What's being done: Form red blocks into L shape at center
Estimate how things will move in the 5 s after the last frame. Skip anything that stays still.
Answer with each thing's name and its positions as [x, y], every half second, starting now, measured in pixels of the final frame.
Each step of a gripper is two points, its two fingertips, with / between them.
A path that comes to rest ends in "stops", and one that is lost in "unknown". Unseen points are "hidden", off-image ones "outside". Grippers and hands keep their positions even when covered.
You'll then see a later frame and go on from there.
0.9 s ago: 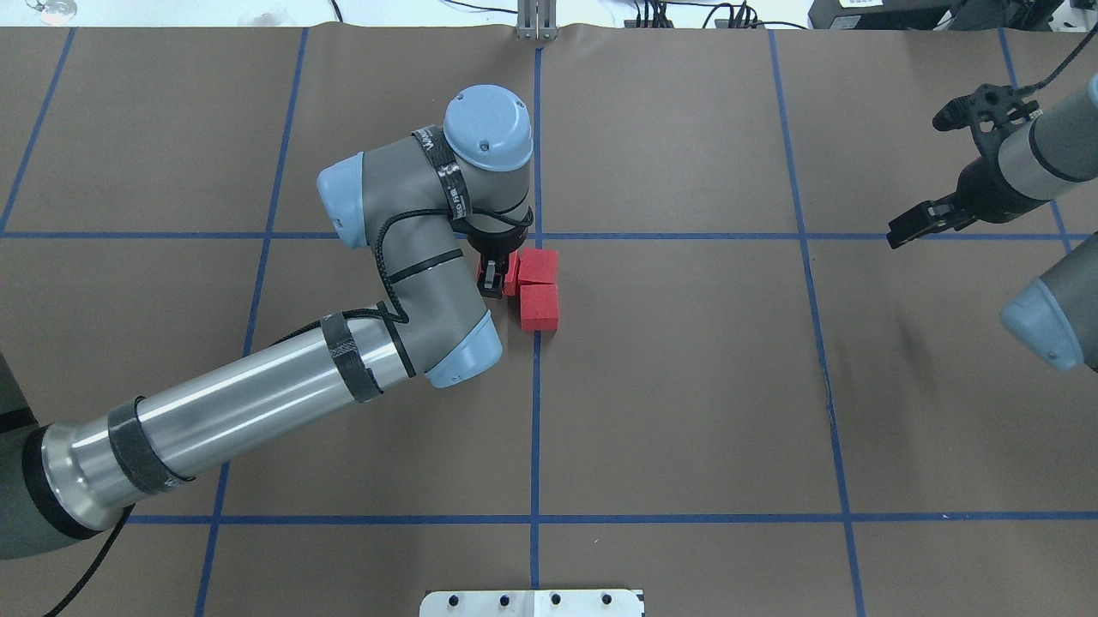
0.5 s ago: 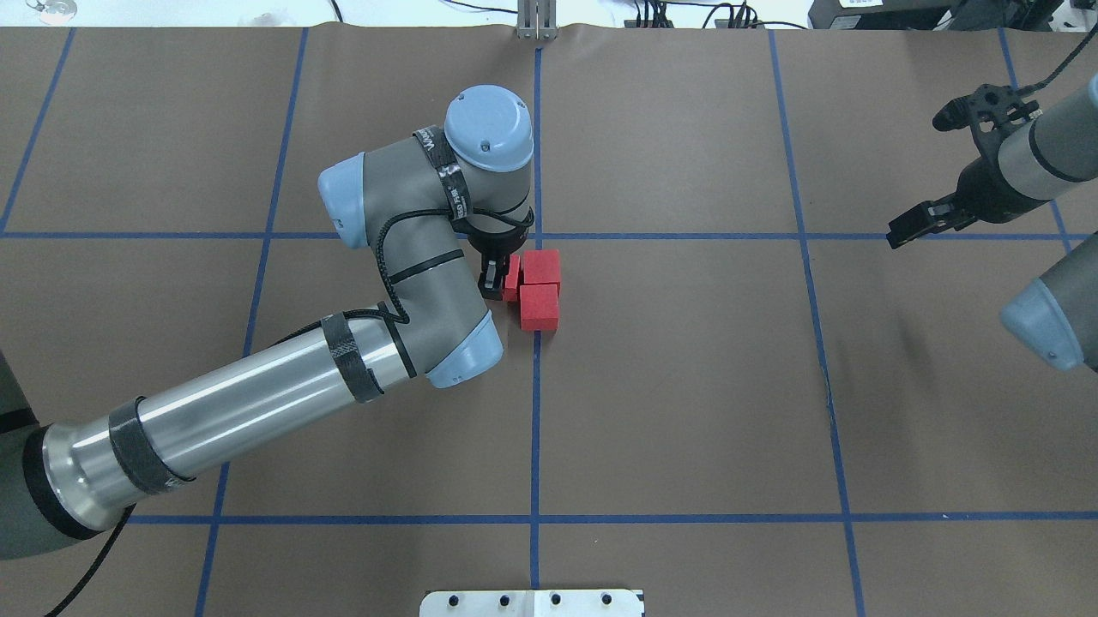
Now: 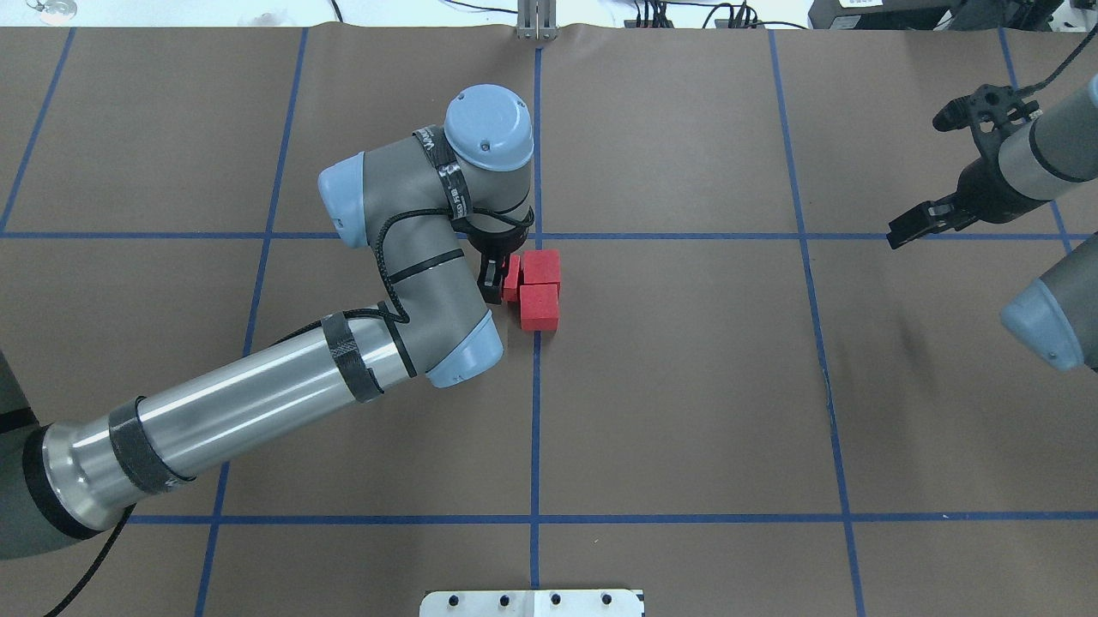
robot's left gripper: [496, 292]/[505, 249] [485, 288]/[500, 233] [407, 258]/[445, 208] [229, 252]/[296, 225] outside/[71, 236] outside outside outside outside outside outside
robot's right gripper: [893, 241]/[952, 224] [886, 236]/[945, 219] [867, 219]/[926, 201] [887, 213]/[947, 196] [975, 173]/[1040, 166] outside outside outside outside outside outside

